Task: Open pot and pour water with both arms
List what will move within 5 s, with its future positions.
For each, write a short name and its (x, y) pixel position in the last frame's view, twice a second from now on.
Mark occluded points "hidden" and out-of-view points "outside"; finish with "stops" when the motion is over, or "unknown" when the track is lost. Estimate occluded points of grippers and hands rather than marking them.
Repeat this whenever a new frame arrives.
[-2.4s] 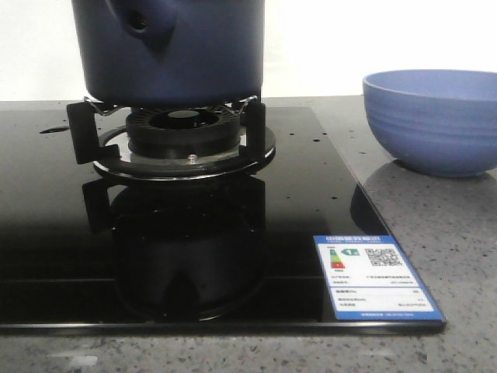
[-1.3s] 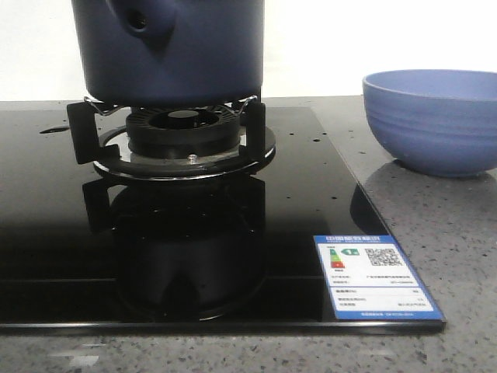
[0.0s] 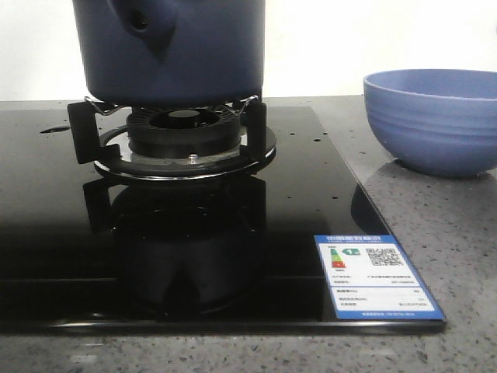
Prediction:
light blue ribbed bowl: (446, 123) (447, 113) (448, 106) hidden hidden hidden hidden hidden hidden hidden hidden

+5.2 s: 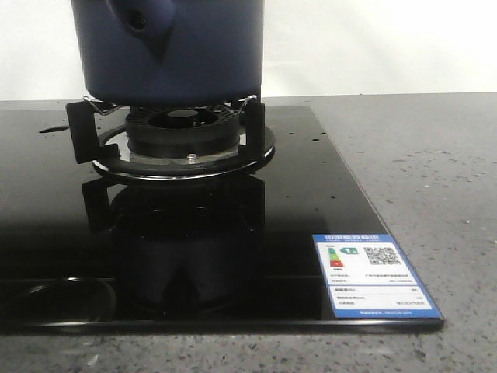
light blue ribbed bowl: hidden hidden hidden (448, 106) (441, 117) stops

